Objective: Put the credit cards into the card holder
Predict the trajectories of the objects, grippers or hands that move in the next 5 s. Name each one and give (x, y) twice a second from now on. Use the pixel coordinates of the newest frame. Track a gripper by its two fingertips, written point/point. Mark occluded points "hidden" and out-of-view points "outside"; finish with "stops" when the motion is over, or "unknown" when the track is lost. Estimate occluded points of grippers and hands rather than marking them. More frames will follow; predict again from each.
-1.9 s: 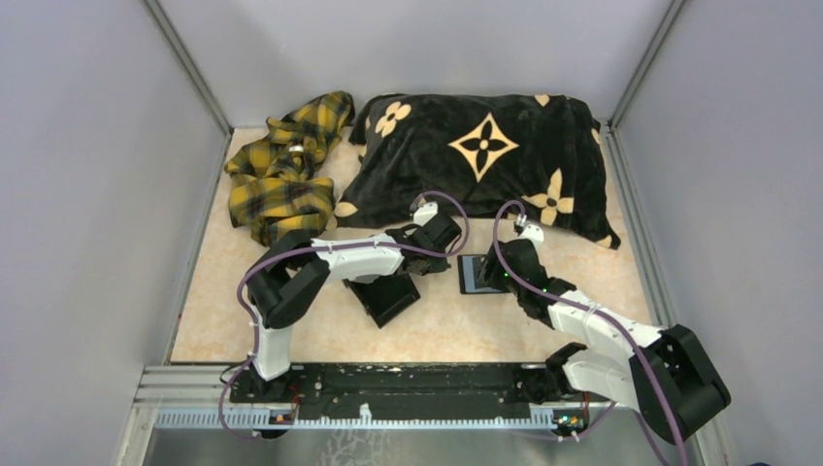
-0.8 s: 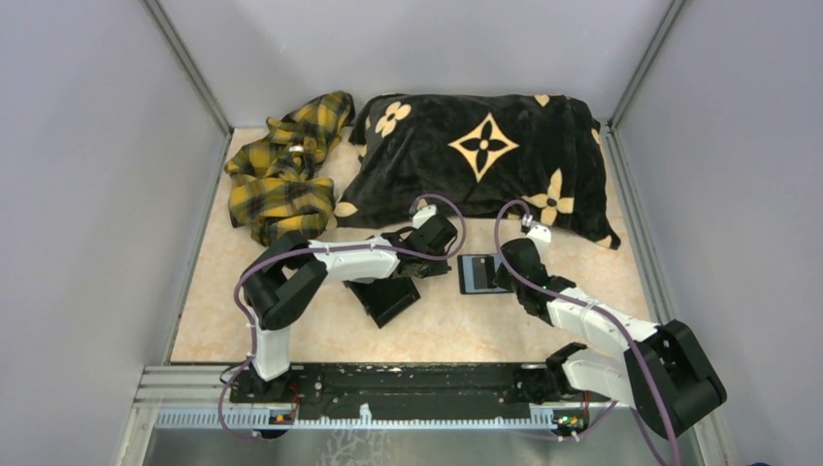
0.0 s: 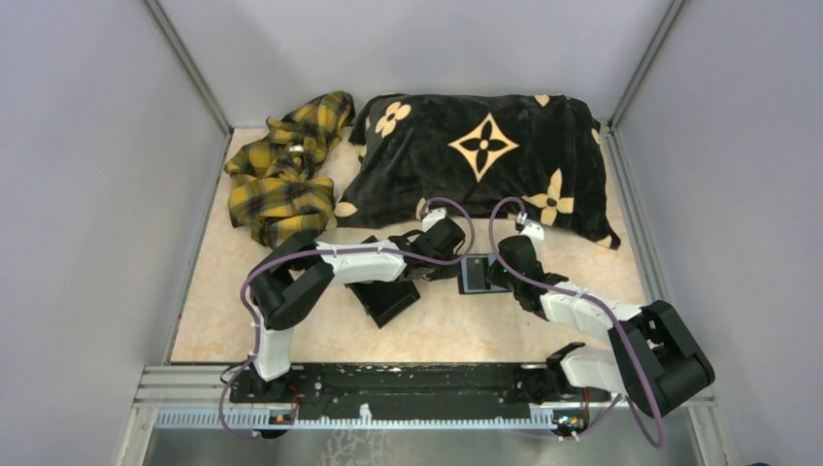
black card holder with blue sleeves: (490, 273) (491, 273) (491, 273) (491, 272) (487, 272) (478, 278) (473, 283) stops
black credit card: (477, 273) (477, 273) (477, 273) (476, 273) (470, 275) (463, 277) stops
robot's left gripper: (455, 273)/(456, 273) (456, 273)/(456, 273) (457, 273)/(457, 273) (457, 273)/(457, 273) (454, 273)/(454, 273) (441, 269)/(441, 269) (431, 267)/(433, 267) (421, 249)/(426, 248) (380, 237)/(391, 233) (342, 267)/(359, 258) (336, 276)/(353, 267)
robot's right gripper: (490, 268)/(490, 268) (489, 267)/(489, 267) (492, 267)/(492, 267) (487, 265)/(487, 265) (480, 263)/(480, 263) (472, 271)/(472, 271) (469, 267)/(471, 267) (463, 238)/(473, 239) (419, 227)/(431, 223) (365, 254)/(380, 246) (361, 263)/(375, 255)

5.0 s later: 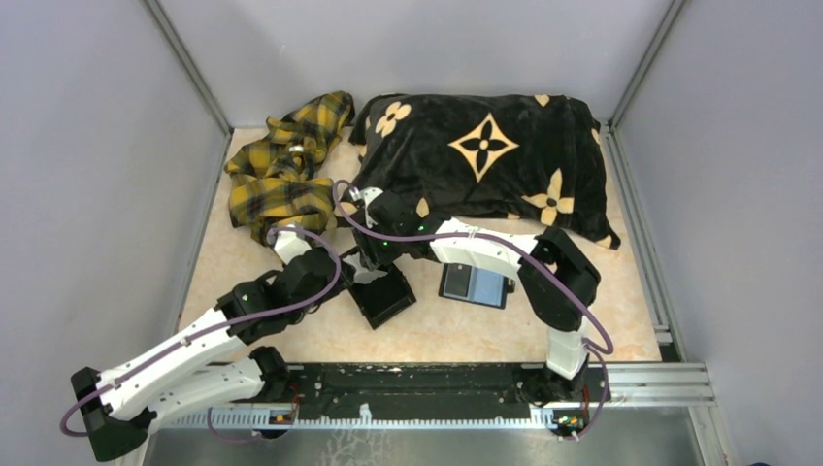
black credit card: hidden hidden hidden hidden hidden hidden hidden (366, 258) (365, 241) (377, 229) (406, 252)
robot's left gripper: (336, 277)/(353, 267) (335, 288)/(347, 281) (343, 295)/(355, 289) (346, 296)/(356, 290) (346, 296)/(357, 290) (346, 296)/(357, 290) (346, 296)/(357, 290) (346, 296)/(356, 290) (344, 286)/(358, 279) (353, 244)/(369, 235) (364, 236)/(382, 233)
robot's right gripper: (361, 264)/(375, 255) (356, 266)/(370, 258) (356, 267)/(367, 261) (358, 264)/(363, 261) (358, 264)/(363, 261) (358, 265)/(363, 262) (358, 266)/(363, 263) (358, 259)/(361, 257) (370, 246)/(370, 246) (391, 236)/(391, 236) (419, 241)/(419, 241)

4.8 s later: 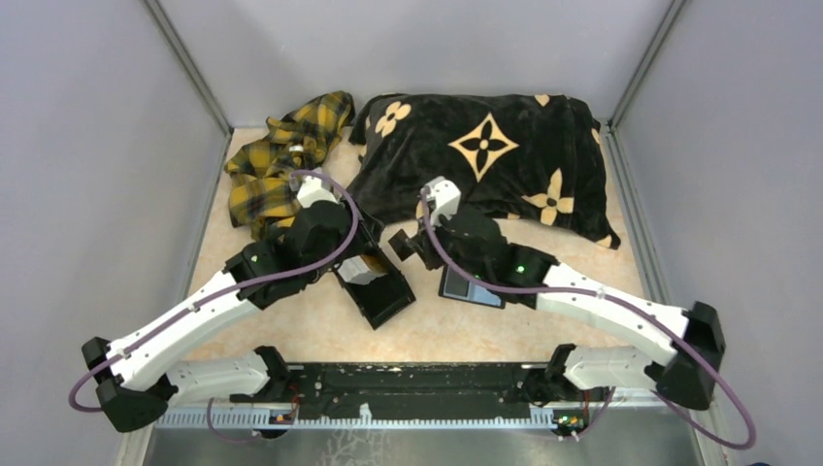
black credit card: (401, 245) (415, 268) (419, 284) (416, 288) (415, 285) (415, 283) (430, 271) (454, 281) (462, 275) stops
robot's left gripper: (364, 230)/(380, 223) (382, 234)/(401, 240) (399, 248)/(410, 262) (409, 265)/(414, 278) (411, 281)/(413, 285) (412, 284)/(412, 284) (428, 271)/(428, 271) (454, 287)/(454, 287) (466, 276)/(466, 276) stops
robot's right gripper: (408, 240)/(408, 240) (428, 260)/(428, 260) (434, 273)/(434, 273) (427, 277)/(427, 277) (426, 273)/(426, 273) (427, 269)/(432, 268) (456, 260)/(470, 260) (483, 293)/(486, 293) (491, 290)/(492, 291) (497, 286)/(498, 286) (501, 285)/(501, 286)

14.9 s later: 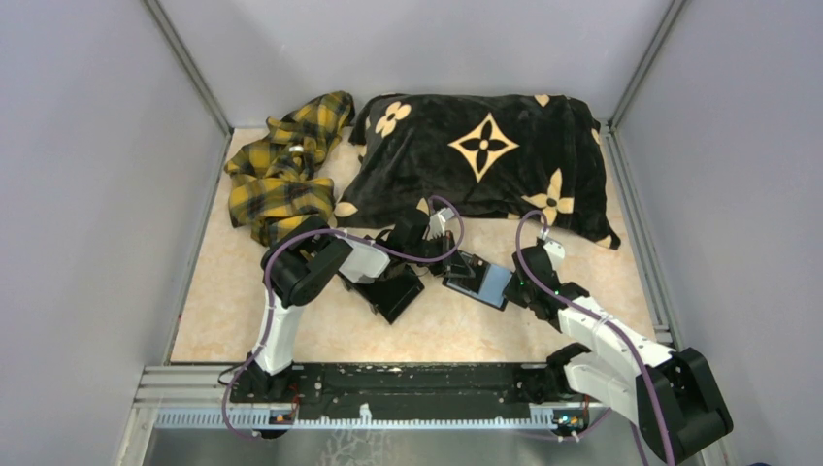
robot's left gripper: (474, 274)/(474, 274) (475, 276)/(475, 276) (476, 279)/(476, 279) (477, 282)/(478, 281) (476, 282)/(484, 280) (472, 280)/(484, 280) (469, 279)/(491, 281) (461, 276)/(483, 279) (458, 276)/(480, 279) (464, 277)/(484, 281) (467, 280)/(488, 285)

